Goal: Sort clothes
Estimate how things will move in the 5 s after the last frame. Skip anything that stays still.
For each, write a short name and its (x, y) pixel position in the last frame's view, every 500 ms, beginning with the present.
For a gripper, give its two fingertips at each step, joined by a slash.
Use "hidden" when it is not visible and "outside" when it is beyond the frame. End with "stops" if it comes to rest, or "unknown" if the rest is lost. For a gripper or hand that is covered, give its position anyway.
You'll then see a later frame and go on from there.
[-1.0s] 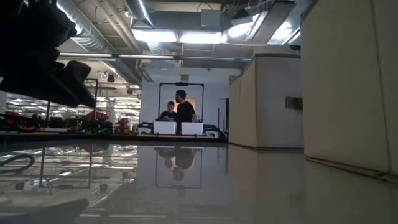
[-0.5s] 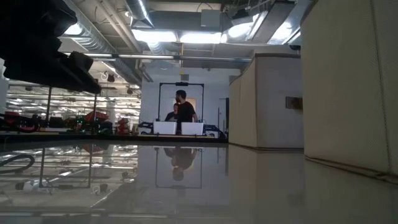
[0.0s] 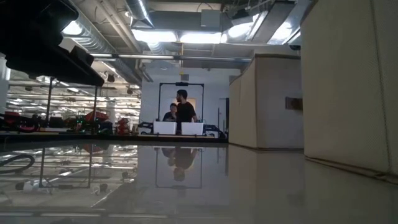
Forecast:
black robot gripper: (103, 83)/(96, 83) (114, 62)/(111, 59) (119, 56)/(116, 53) (116, 56)/(111, 51) (108, 52)/(102, 45) (108, 58)/(103, 51) stops

